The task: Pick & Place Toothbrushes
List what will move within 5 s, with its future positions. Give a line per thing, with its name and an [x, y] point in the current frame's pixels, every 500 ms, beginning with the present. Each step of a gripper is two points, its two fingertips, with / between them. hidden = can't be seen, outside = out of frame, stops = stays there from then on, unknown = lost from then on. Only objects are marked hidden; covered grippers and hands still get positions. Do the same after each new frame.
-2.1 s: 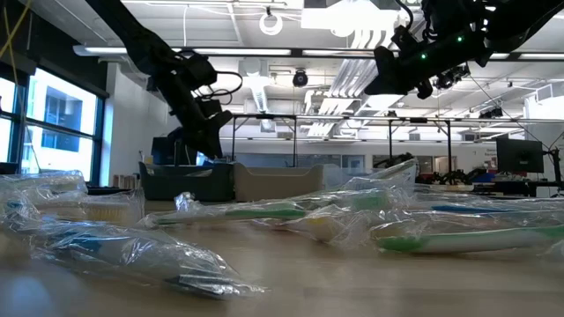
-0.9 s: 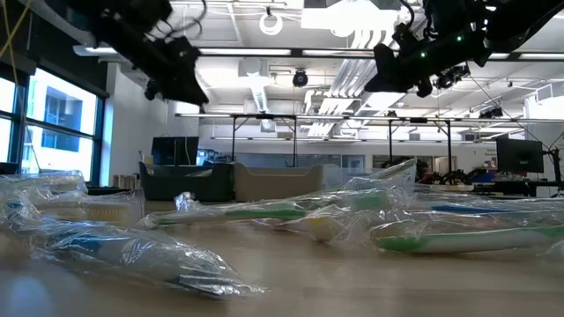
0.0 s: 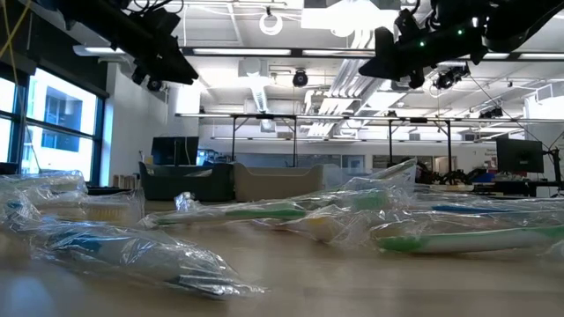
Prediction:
robot's left gripper: [193, 82]/[198, 77] [195, 79]/[200, 72] [202, 69]/[208, 57] [187, 77]/[195, 65] [162, 110]/[176, 100] [97, 151]/[117, 146] [58, 158]/[81, 157] [57, 176]/[79, 176] [69, 203]/[91, 203] [73, 209]/[95, 209] [73, 210]/[95, 209]
robot's right gripper: [359, 72]/[360, 73] [356, 65]/[357, 66] [366, 69]/[367, 69] [369, 66]/[370, 66] [373, 63]/[375, 63] stops

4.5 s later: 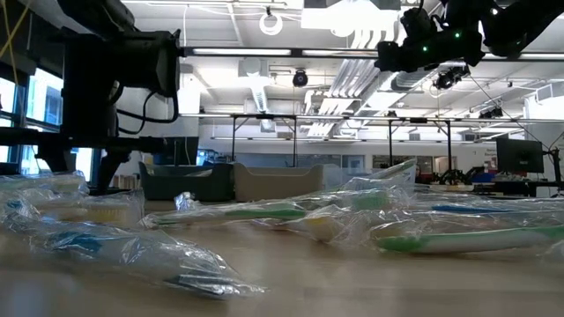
wrapped white toothbrush: [81, 201] [81, 201] [82, 201] [92, 201] [103, 198] [105, 190] [106, 183] [113, 184] [125, 199] [128, 202] [130, 203]
wrapped white and orange toothbrush: [67, 205] [67, 205] [68, 205] [72, 205] [78, 203] [78, 198] [78, 193] [79, 194] [84, 205] stops
wrapped yellow-bristled toothbrush: [79, 209] [79, 209] [79, 209] [81, 209] [83, 206] [84, 199] [84, 192] [85, 192] [86, 200] stops
wrapped teal and white toothbrush: [37, 186] [37, 186] [37, 186] [41, 187] [42, 186] [34, 185] [25, 183] [20, 184] [21, 188] stops
robot's left gripper: [73, 209]/[95, 209] [73, 210]/[95, 209] [73, 209]/[95, 209] [100, 208]/[104, 208] [128, 191]/[130, 190] [158, 152]/[161, 151] [156, 144]/[158, 143] [137, 165]/[143, 163] [122, 177]/[138, 173] [139, 183]/[155, 178] [150, 199]/[166, 195]

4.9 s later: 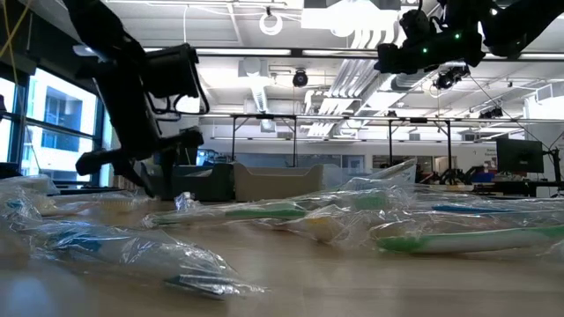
wrapped white toothbrush: [130, 203] [130, 203] [130, 203] [132, 203] [136, 203] [139, 203] [154, 173] [170, 128] [176, 114] [178, 136] [182, 156]
robot's left gripper: [153, 195]/[168, 191] [176, 184]/[191, 180] [158, 172]/[173, 171] [142, 190]/[158, 190] [139, 203]/[155, 204] [151, 205]/[155, 205] [165, 182]/[167, 182] [191, 118]/[192, 117] [185, 101]/[186, 101] [195, 120]/[196, 120] [198, 149]/[199, 149]

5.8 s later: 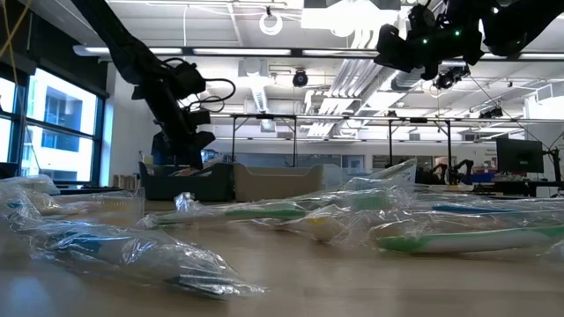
robot's left gripper: [196, 167]/[201, 169] [204, 147]/[213, 148] [204, 140]/[213, 139] [188, 134]/[193, 133] [145, 124]/[145, 124] [127, 147]/[127, 147] [130, 139]/[130, 139] [112, 142]/[119, 142] [102, 143]/[124, 141] [102, 143]/[124, 141] [106, 166]/[128, 162]
robot's right gripper: [374, 61]/[376, 62] [374, 61]/[376, 62] [374, 62]/[375, 63] [373, 64]/[375, 65] [372, 72]/[374, 72] [367, 70]/[369, 71] [367, 71]/[369, 72] [367, 72]/[369, 73] [366, 76]/[368, 77] [366, 78]/[368, 79] [367, 81]/[368, 82]

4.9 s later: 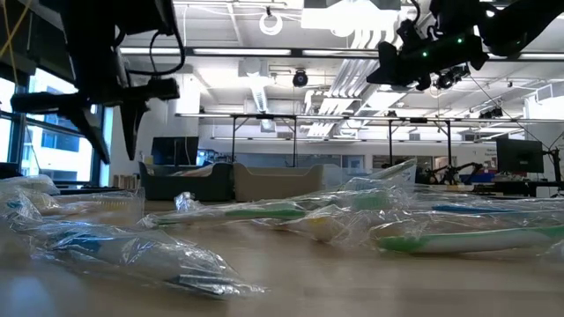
wrapped white and orange toothbrush: [85, 207] [85, 207] [85, 208] [90, 207] [104, 206] [124, 200] [145, 185] [162, 140] [166, 115] [172, 104] [183, 109]
wrapped yellow-bristled toothbrush: [86, 202] [86, 202] [86, 203] [89, 203] [99, 202] [115, 199] [132, 187] [132, 202] stops
wrapped teal and white toothbrush: [21, 188] [21, 188] [21, 188] [23, 189] [32, 190] [45, 192] [57, 191] [60, 199] stops
robot's left gripper: [109, 161]/[131, 157] [88, 187]/[112, 184] [83, 210]/[107, 207] [84, 215]/[104, 212] [117, 212]/[120, 211] [134, 205]/[137, 204] [166, 175]/[168, 174] [179, 124]/[181, 124] [184, 74]/[186, 74] [170, 85]/[172, 85] [197, 101]/[198, 101]

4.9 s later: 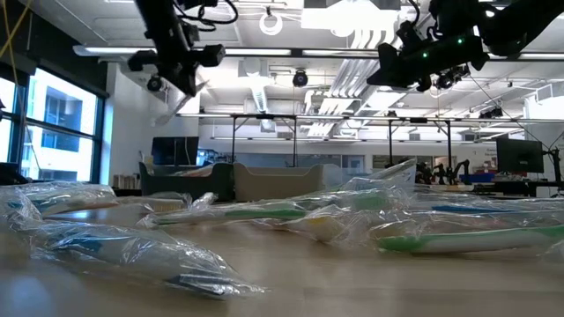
wrapped white and orange toothbrush: [180, 104] [191, 124] [195, 141] [192, 154] [195, 163] [190, 170] [187, 173] stops
robot's left gripper: [191, 96]/[192, 96] [206, 118]/[208, 117] [208, 129]/[210, 128] [205, 145]/[206, 145] [202, 158]/[203, 158] [200, 162]/[203, 162] [205, 151]/[215, 150] [216, 136]/[224, 134] [230, 115]/[232, 114] [249, 99]/[249, 99] [254, 93]/[255, 93]
robot's right gripper: [367, 82]/[369, 83] [367, 84]/[369, 85] [371, 85]/[373, 86] [372, 85]/[374, 86] [372, 85]/[374, 86] [372, 86]/[374, 86] [372, 87]/[374, 87] [368, 84]/[370, 85] [363, 81]/[365, 82] [359, 79]/[361, 79] [356, 76]/[358, 77]

